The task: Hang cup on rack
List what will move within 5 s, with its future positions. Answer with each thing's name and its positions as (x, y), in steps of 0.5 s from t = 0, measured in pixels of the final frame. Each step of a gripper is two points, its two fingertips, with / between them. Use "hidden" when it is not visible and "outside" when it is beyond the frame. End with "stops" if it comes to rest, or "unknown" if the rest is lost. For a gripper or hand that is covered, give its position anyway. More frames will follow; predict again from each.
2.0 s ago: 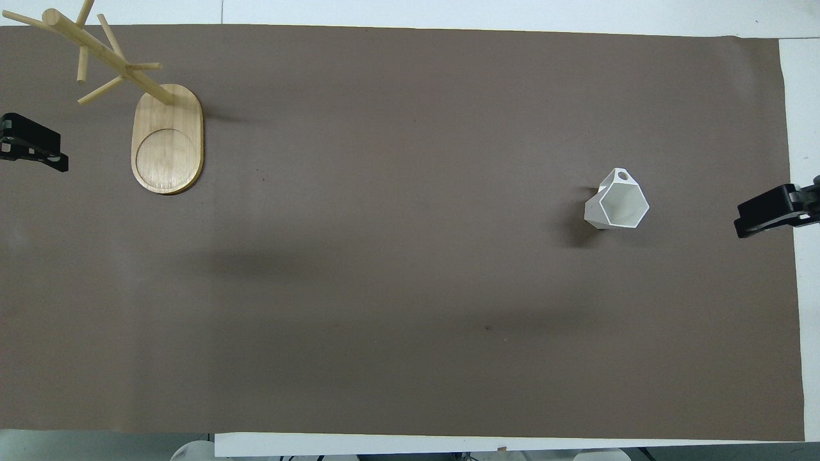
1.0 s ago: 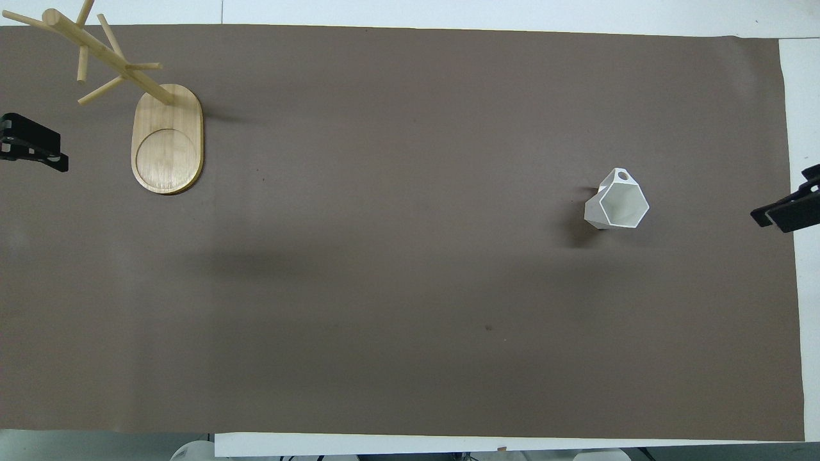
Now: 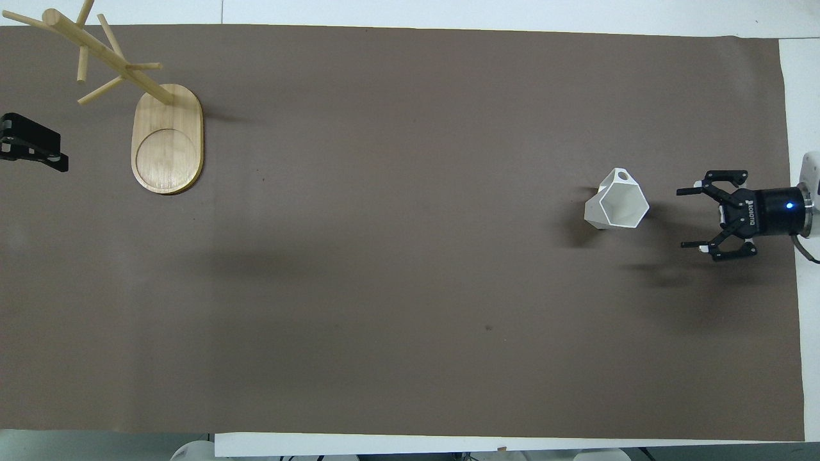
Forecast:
white hexagonal cup: (616, 201) (616, 201) (616, 201) (616, 201) (612, 205) (610, 209) (589, 201) (487, 178) (406, 168) (392, 168) (388, 169)
robot's left gripper: (58, 163)/outside (58, 163)/outside (58, 163)/outside (58, 163)/outside (59, 163)/outside (57, 163)/outside (59, 162)/outside (123, 149)/(52, 161) (291, 164)/(224, 182) (342, 159)/(282, 179) (376, 163)/(318, 183)
robot's right gripper: (676, 192)/(680, 240) (642, 193)/(645, 239) (616, 188)/(618, 232) (614, 190)/(616, 235) (597, 190)/(599, 235) (589, 196)/(592, 234) (568, 192)/(572, 229) (466, 168)/(469, 207) (397, 158)/(394, 200) (384, 157)/(379, 200) (382, 159)/(376, 201)

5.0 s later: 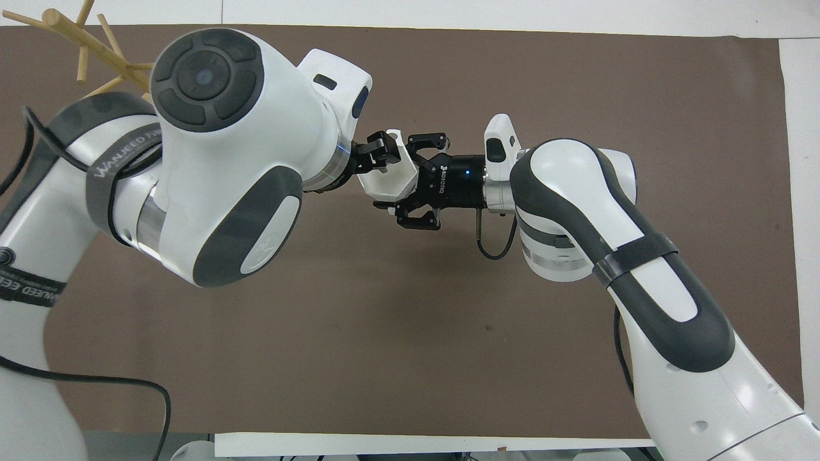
white hexagonal cup: (388, 169) (391, 165) (387, 161) (374, 151) (315, 88) (256, 77) (217, 88) (187, 86) (176, 90) (164, 85) (160, 87)
robot's left gripper: (377, 163)/(319, 183) (379, 173)/(350, 186) (365, 176)/(363, 177) (352, 162)/(350, 163) (298, 109)/(296, 110) (239, 94)/(238, 95) (203, 103)/(202, 105) (177, 101)/(177, 102) (167, 105)/(167, 106) (155, 102)/(152, 112) (158, 132)/(137, 166)
robot's right gripper: (382, 159)/(376, 201) (383, 154)/(376, 196) (383, 154)/(375, 196) (414, 135)/(405, 187) (561, 121)/(552, 173) (670, 130)/(653, 179) (787, 154)/(736, 188) outside/(783, 222) outside/(768, 228) outside/(770, 222) outside/(770, 222)

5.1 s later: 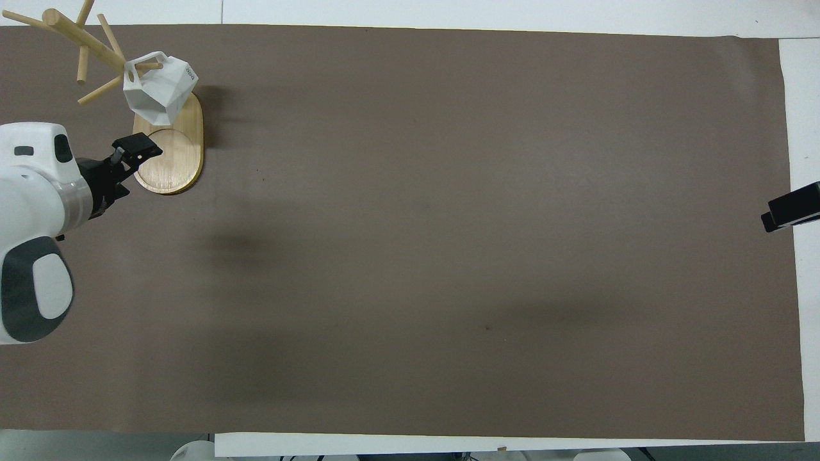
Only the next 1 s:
robot's left gripper: (150, 150)/(119, 188) (112, 197)/(49, 220) (52, 190)/outside

